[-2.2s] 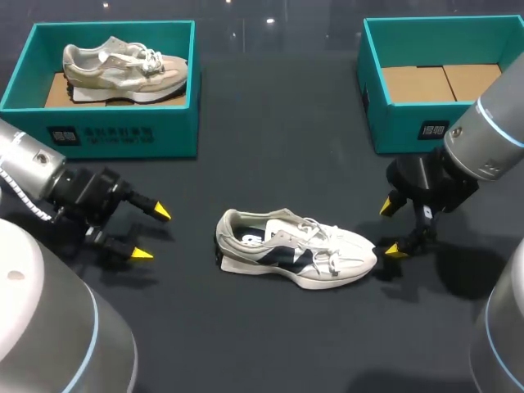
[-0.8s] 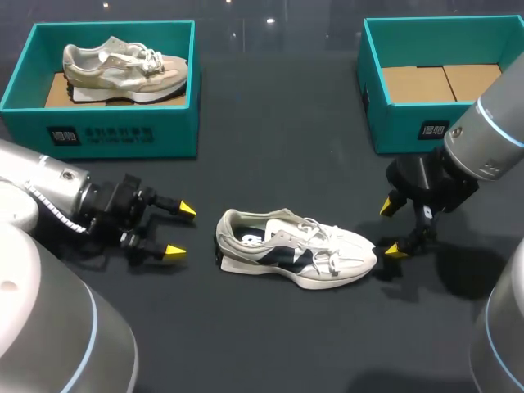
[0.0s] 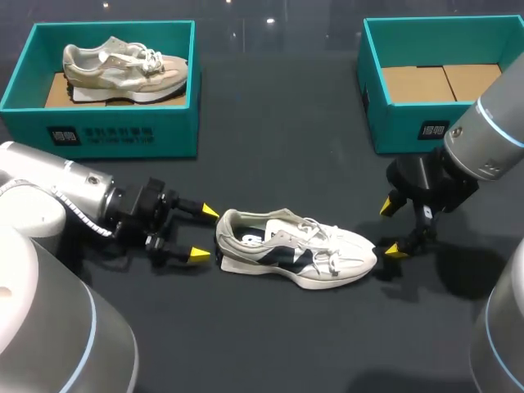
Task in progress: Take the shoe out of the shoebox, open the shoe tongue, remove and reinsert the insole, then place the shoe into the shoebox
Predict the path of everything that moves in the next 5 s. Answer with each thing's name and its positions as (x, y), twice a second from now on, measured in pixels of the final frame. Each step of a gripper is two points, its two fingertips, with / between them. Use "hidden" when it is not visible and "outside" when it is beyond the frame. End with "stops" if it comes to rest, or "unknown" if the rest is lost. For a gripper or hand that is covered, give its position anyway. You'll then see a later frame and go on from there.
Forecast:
robot's left gripper: (216, 222)/(209, 255) (225, 225)/(217, 258) (232, 228)/(223, 261) (239, 226)/(231, 260) (246, 228)/(235, 261) (251, 230)/(242, 263) (256, 232)/(249, 264) stops
robot's right gripper: (390, 256)/(384, 220) (390, 256)/(384, 220) (390, 256)/(384, 220) (390, 256)/(384, 220) (390, 256)/(384, 220) (390, 256)/(384, 220) (390, 256)/(384, 220) (390, 256)/(384, 220) (390, 256)/(384, 220) (390, 256)/(384, 220) (355, 238)/(367, 207)

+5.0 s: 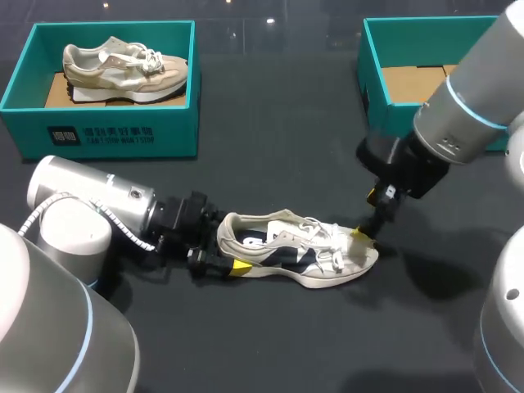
robot's right gripper: (358, 240)/(369, 208) (313, 213)/(347, 191) (298, 207)/(346, 193) (277, 216)/(328, 215) (272, 228)/(319, 220) (270, 224)/(318, 216) (263, 227)/(309, 220) (254, 233)/(298, 225) (260, 244)/(302, 232) (273, 244)/(315, 234) (287, 239)/(331, 230)

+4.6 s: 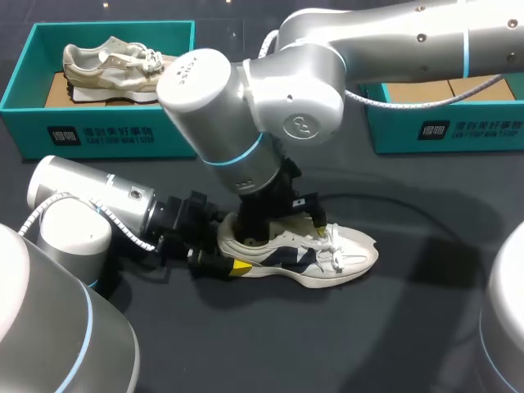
robot's right gripper: (275, 244)/(318, 234) (290, 237)/(334, 229) (305, 230)/(333, 228) (305, 232)/(324, 229) (294, 237)/(316, 233) (289, 239)/(315, 235) (304, 233)/(307, 232) (329, 231)/(331, 231) (349, 231)/(350, 231) (364, 239)/(365, 239) (367, 244)/(379, 243)

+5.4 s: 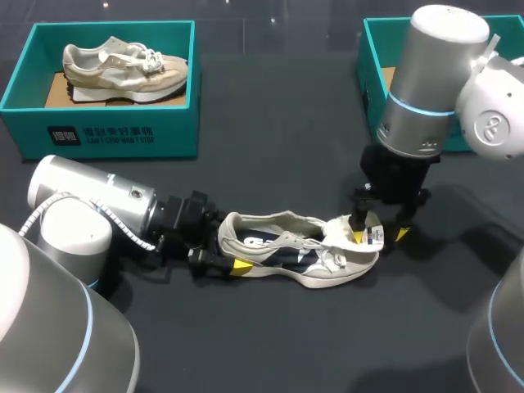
robot's right gripper: (358, 242)/(390, 239) (359, 225)/(405, 215) (338, 200)/(376, 175) (303, 183)/(313, 163) (288, 179)/(288, 179) (276, 197)/(276, 197) (274, 207)/(274, 206) (268, 218)/(268, 218) (269, 232)/(269, 231) (271, 232)/(271, 232) (271, 238)/(271, 238)

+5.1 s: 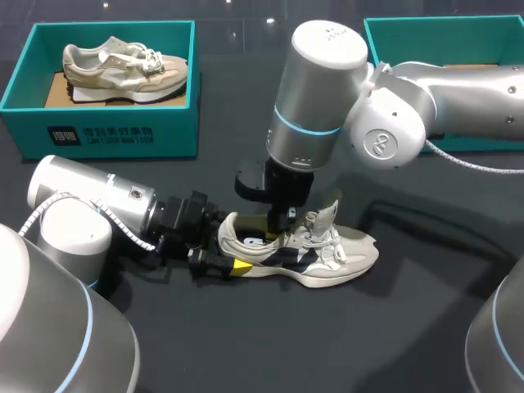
robot's right gripper: (271, 239)/(271, 239) (270, 246)/(270, 246) (271, 242)/(271, 242) (273, 248)/(273, 247) (283, 249)/(286, 238) (289, 252)/(291, 242) (286, 256)/(287, 251) (284, 258)/(284, 256) (289, 258)/(289, 256) (293, 249)/(293, 248) (296, 242)/(295, 241)

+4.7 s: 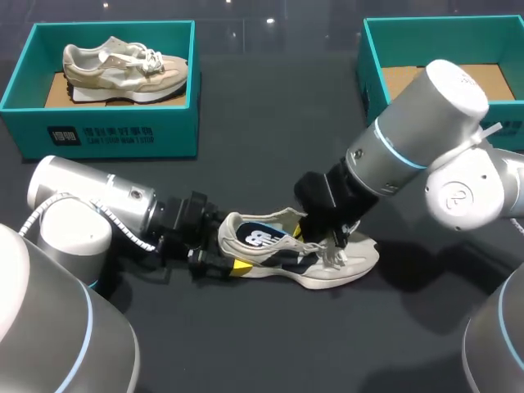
navy insole with blue edge: (300, 250) (295, 246) (296, 243) (294, 241) (283, 240) (271, 236) stops
robot's right gripper: (296, 246)/(296, 245) (291, 240)/(291, 238) (288, 229)/(287, 228) (298, 233)/(297, 231) (272, 230)/(271, 229) (268, 230)/(262, 220) (266, 227)/(262, 217) (266, 224)/(263, 216) (262, 229)/(260, 219) (259, 232)/(256, 222) (256, 235)/(253, 226)

